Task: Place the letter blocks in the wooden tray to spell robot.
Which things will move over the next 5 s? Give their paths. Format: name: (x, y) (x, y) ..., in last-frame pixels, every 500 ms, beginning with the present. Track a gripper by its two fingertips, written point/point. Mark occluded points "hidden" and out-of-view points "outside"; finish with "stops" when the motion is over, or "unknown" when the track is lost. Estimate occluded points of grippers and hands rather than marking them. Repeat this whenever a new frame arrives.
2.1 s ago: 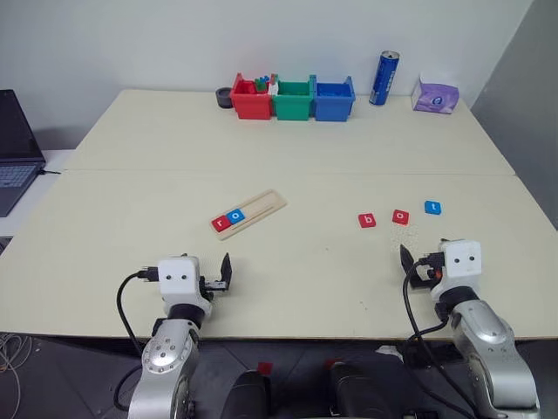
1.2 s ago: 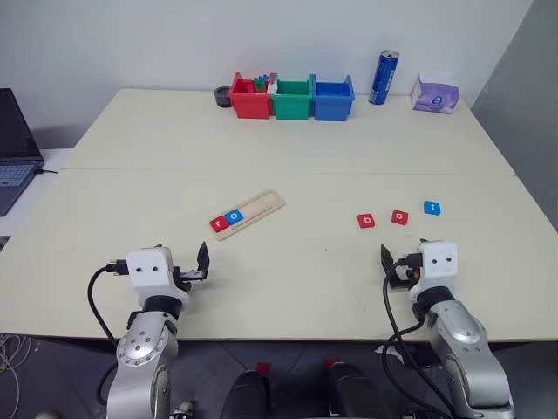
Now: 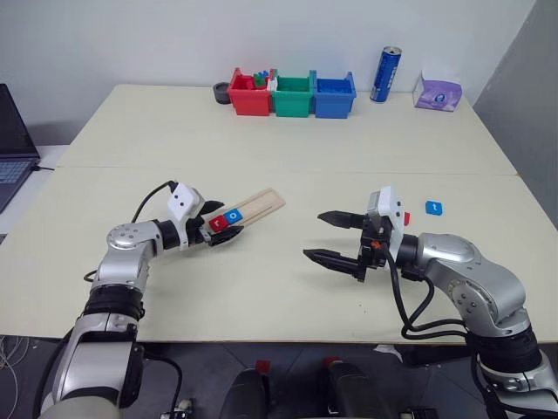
wooden tray: (248, 215) (245, 211) (239, 203) (246, 212) (248, 213) (295, 257) (295, 263) stops
red letter r block: (219, 223) (217, 223) hidden (218, 223) (220, 223) (261, 256) stops
blue letter o block: (234, 216) (232, 216) hidden (233, 214) (234, 216) (278, 255) (277, 259) stops
left gripper: (224, 204)/(244, 227) (228, 207)/(245, 231) (224, 206)/(243, 230) (225, 207)/(243, 230) (227, 209)/(242, 230) (276, 243)/(278, 273) (277, 246)/(276, 278) (273, 246)/(272, 282) (278, 213)/(285, 251) (287, 225)/(297, 263) (284, 225)/(295, 262)
right gripper: (303, 251)/(317, 216) (304, 252)/(319, 218) (306, 253)/(321, 218) (306, 252)/(322, 217) (306, 250)/(321, 215) (314, 259)/(327, 223) (319, 266)/(332, 230) (319, 265)/(332, 229) (359, 223)/(388, 204) (346, 220)/(373, 208) (352, 222)/(374, 211)

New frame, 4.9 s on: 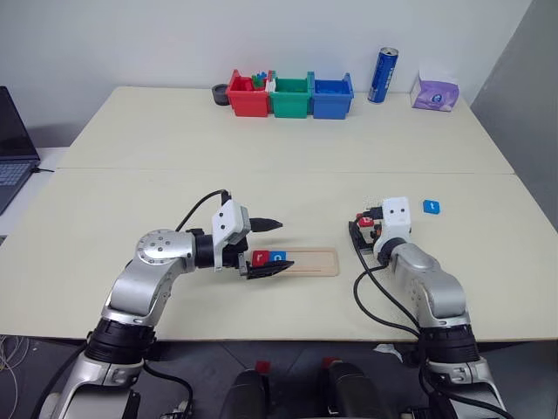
red letter b block: (366, 220) (371, 219) (377, 272) (376, 274) (376, 274) (374, 274) (371, 273) (311, 252) (300, 254) (297, 259) (294, 259)
left gripper: (283, 225)/(295, 262) (285, 223)/(296, 262) (290, 234)/(299, 274) (292, 237)/(301, 278) (296, 237)/(303, 278) (297, 240)/(302, 283) (297, 244)/(302, 286) (257, 237)/(264, 278) (248, 235)/(256, 276) stops
right gripper: (350, 222)/(373, 210) (364, 223)/(377, 212) (370, 276)/(384, 264) (360, 249)/(389, 235) (379, 284)/(385, 250) (375, 283)/(380, 259) (371, 283)/(373, 265) (311, 262)/(313, 244) (301, 263)/(302, 245) (297, 267)/(298, 250) (294, 268)/(296, 251)

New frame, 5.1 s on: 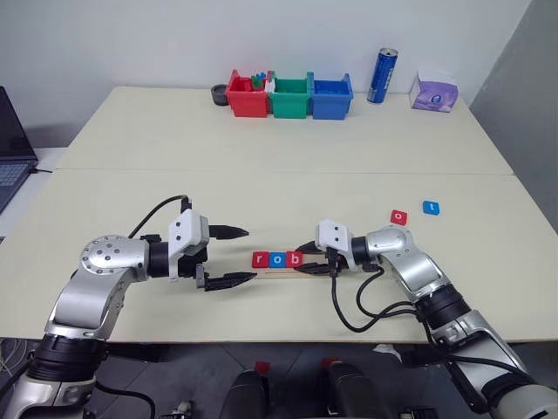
red letter o block: (398, 217) (398, 217) (398, 217) (398, 217) (398, 217) (398, 217) (398, 217) (398, 217) (398, 217) (400, 216) (392, 233)
left gripper: (249, 233)/(258, 274) (249, 232)/(258, 272) (256, 233)/(263, 274) (256, 233)/(264, 273) (256, 233)/(264, 273) (265, 229)/(274, 269) (286, 219)/(298, 259) (313, 207)/(328, 247) (312, 206)/(327, 245) (314, 205)/(329, 244) (311, 219)/(323, 260)
right gripper: (294, 268)/(296, 251) (296, 259)/(301, 224) (300, 262)/(305, 239) (292, 270)/(294, 261) (290, 270)/(291, 267) (303, 255)/(311, 249) (341, 221)/(366, 209) (370, 207)/(402, 196) (381, 214)/(408, 205) (391, 219)/(408, 208) (385, 238)/(398, 227)

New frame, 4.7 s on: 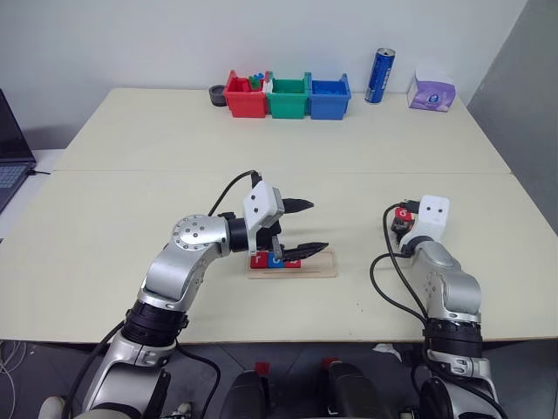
red letter o block: (403, 214) (385, 245) (378, 257) (372, 268) (372, 268) (372, 268) (341, 247) (320, 248) (314, 258) stops
left gripper: (315, 205)/(330, 244) (308, 229)/(319, 271) (305, 229)/(316, 271) (302, 230)/(312, 271) (303, 230)/(313, 272) (304, 231)/(313, 273) (282, 230)/(288, 271) (270, 230)/(274, 270) (270, 230)/(275, 271) stops
right gripper: (396, 219)/(409, 208) (378, 251)/(391, 239) (364, 253)/(381, 234) (350, 255)/(371, 230) (357, 272)/(367, 245) (364, 280)/(369, 256) (338, 257)/(341, 239) (319, 258)/(321, 239) (312, 267)/(314, 249) stops

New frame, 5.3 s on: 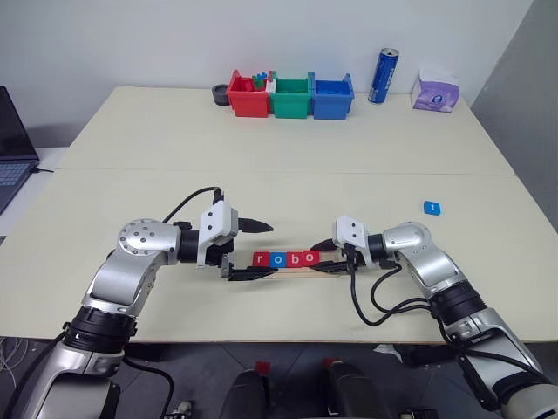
blue letter t block: (432, 208) (432, 208) (432, 208) (432, 208) (433, 208) (416, 224) (395, 245) (379, 263) (382, 266) stops
left gripper: (274, 229)/(279, 269) (276, 229)/(282, 270) (300, 226)/(307, 267) (325, 210)/(336, 250) (344, 198)/(362, 237) (337, 211)/(352, 251) (327, 228)/(338, 271) (320, 241)/(327, 285) (317, 237)/(326, 280) stops
right gripper: (309, 267)/(310, 249) (316, 268)/(318, 234) (342, 245)/(362, 220) (380, 222)/(407, 207) (413, 207)/(445, 200) (402, 224)/(427, 217) (385, 247)/(404, 239) (367, 257)/(386, 246) (356, 227)/(378, 201) (363, 244)/(377, 221) (370, 262)/(377, 241)

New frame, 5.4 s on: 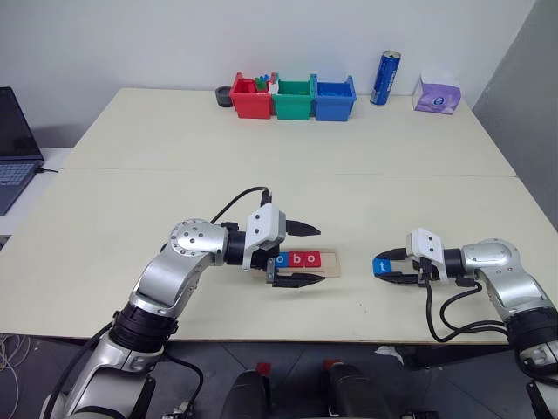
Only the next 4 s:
blue letter t block: (382, 266) (350, 248) (336, 252) (329, 257) stops
left gripper: (321, 233)/(326, 278) (294, 229)/(296, 271) (288, 230)/(292, 273) (289, 230)/(291, 272) (290, 230)/(294, 273) stops
right gripper: (376, 276)/(376, 257) (344, 257)/(344, 238) (330, 261)/(330, 243) (323, 265)/(323, 248) (323, 264)/(323, 247) (323, 267)/(323, 250) (327, 270)/(328, 236) (340, 256)/(340, 248) (335, 259)/(335, 256)

